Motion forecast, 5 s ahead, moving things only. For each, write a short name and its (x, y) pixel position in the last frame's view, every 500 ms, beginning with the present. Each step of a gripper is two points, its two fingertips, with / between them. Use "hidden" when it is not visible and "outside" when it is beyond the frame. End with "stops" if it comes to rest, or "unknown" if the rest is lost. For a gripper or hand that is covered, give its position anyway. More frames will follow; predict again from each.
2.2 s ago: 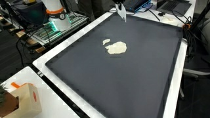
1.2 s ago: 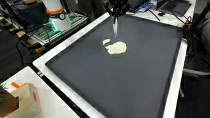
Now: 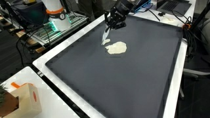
white dough scraper: (106, 35) (106, 36) (107, 37) (108, 37) (110, 36) (112, 34) (117, 33) (124, 30) (128, 26) (129, 21) (129, 18)
gripper: (106, 32)/(106, 33) (106, 34)/(106, 35) (107, 36)/(108, 36) (109, 35)/(110, 35) (112, 34)/(112, 34) (113, 33)/(114, 33) (119, 31)/(119, 31) (125, 28)/(126, 28) (129, 24)/(130, 24) (131, 19)/(131, 19) (131, 16)/(131, 16)

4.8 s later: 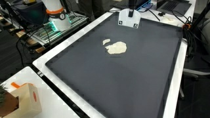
white dough scraper: (129, 19) (129, 18) (128, 22) (125, 29) (124, 34) (123, 36) (123, 38) (123, 39) (123, 40) (121, 40) (119, 40)
gripper: (131, 17)/(131, 17) (131, 16)/(131, 16) (129, 19)/(129, 19) (126, 29)/(126, 28) (124, 33)/(124, 33) (124, 36)/(125, 35) (124, 37)/(124, 37) (124, 39)/(124, 39) (124, 39)/(124, 39) (123, 40)/(123, 39) (120, 40)/(120, 40)

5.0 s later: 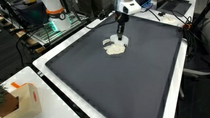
white dough scraper: (119, 40) (116, 40) (116, 40) (119, 40) (122, 40) (125, 40) (123, 40) (121, 38) (121, 38) (119, 38) (116, 38)
gripper: (120, 40)/(120, 40) (117, 39)/(117, 39) (116, 39)/(116, 39) (121, 40)/(121, 40) (126, 41)/(126, 40) (126, 41)/(126, 40) (124, 39)/(124, 39) (122, 36)/(122, 36) (122, 37)/(122, 37) (120, 37)/(120, 37) (117, 37)/(117, 37)

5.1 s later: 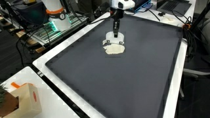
white dough scraper: (115, 38) (116, 34) (119, 28) (123, 22) (125, 19) (126, 20) (131, 18) (131, 17) (126, 22) (123, 26) (120, 31)
gripper: (116, 37)/(116, 37) (117, 34)/(117, 33) (120, 27)/(121, 27) (125, 20)/(125, 20) (126, 18)/(126, 18) (126, 18)/(126, 18) (131, 17)/(131, 17) (131, 17)/(131, 16) (125, 21)/(125, 21) (119, 27)/(120, 27) (117, 30)/(117, 30)

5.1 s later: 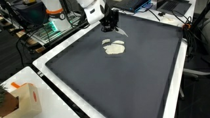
white dough scraper: (120, 31) (118, 33) (116, 34) (113, 33) (111, 30) (108, 25) (106, 21) (105, 20) (103, 21) (102, 23) (103, 28)
gripper: (117, 30)/(117, 30) (115, 32)/(115, 32) (113, 33)/(113, 33) (111, 31)/(112, 31) (109, 28)/(109, 28) (107, 22)/(108, 22) (105, 19)/(106, 18) (105, 18)/(105, 18) (104, 18)/(105, 18) (102, 21)/(102, 21) (103, 25)/(104, 25)

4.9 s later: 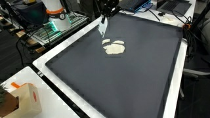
white dough scraper: (103, 27) (102, 31) (101, 36) (101, 38) (101, 38) (101, 37) (101, 35) (103, 32) (106, 27) (108, 22) (112, 15)
gripper: (103, 23)/(103, 24) (103, 29)/(103, 29) (102, 33)/(102, 34) (102, 36)/(102, 36) (102, 36)/(102, 36) (102, 35)/(102, 36) (103, 34)/(103, 34) (105, 30)/(105, 31) (106, 26)/(106, 26) (108, 20)/(108, 20) (112, 13)/(113, 13)

